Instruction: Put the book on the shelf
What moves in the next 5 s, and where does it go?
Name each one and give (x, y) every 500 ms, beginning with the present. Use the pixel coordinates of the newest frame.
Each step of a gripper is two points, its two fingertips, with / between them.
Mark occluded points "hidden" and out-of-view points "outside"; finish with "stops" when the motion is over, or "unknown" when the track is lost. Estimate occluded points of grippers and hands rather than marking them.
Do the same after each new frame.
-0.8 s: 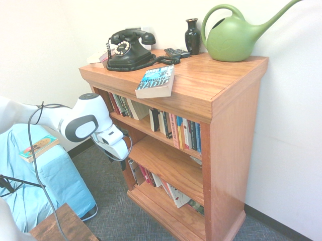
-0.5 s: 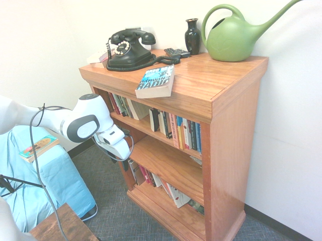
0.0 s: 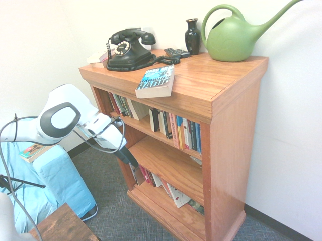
blue paperback book: (156, 82) (156, 82) (156, 82) (156, 82) (156, 82) (156, 82) (156, 82) (158, 81) (161, 81) (132, 80) (110, 109)
gripper: (136, 161)/(128, 160) (140, 115)/(138, 129) (149, 86)/(149, 108) (157, 82)/(156, 105) (167, 77)/(165, 101) (166, 78)/(165, 102) (166, 75)/(164, 99) (167, 81)/(166, 93) (169, 86)/(168, 92) (145, 90)/(144, 94) (84, 142)/(84, 143)

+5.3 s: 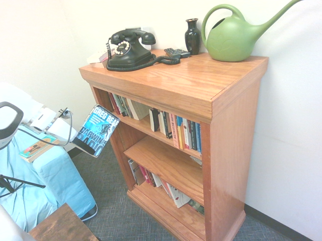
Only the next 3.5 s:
blue paperback book: (98, 131) (108, 126) (119, 122) (128, 117) (133, 115) (134, 112) (136, 114) (139, 115)
gripper: (93, 151)/(92, 151) (121, 152)/(119, 152) (127, 140)/(124, 140) (130, 133)/(128, 133) (136, 127)/(133, 127) (135, 125)/(133, 125) stops

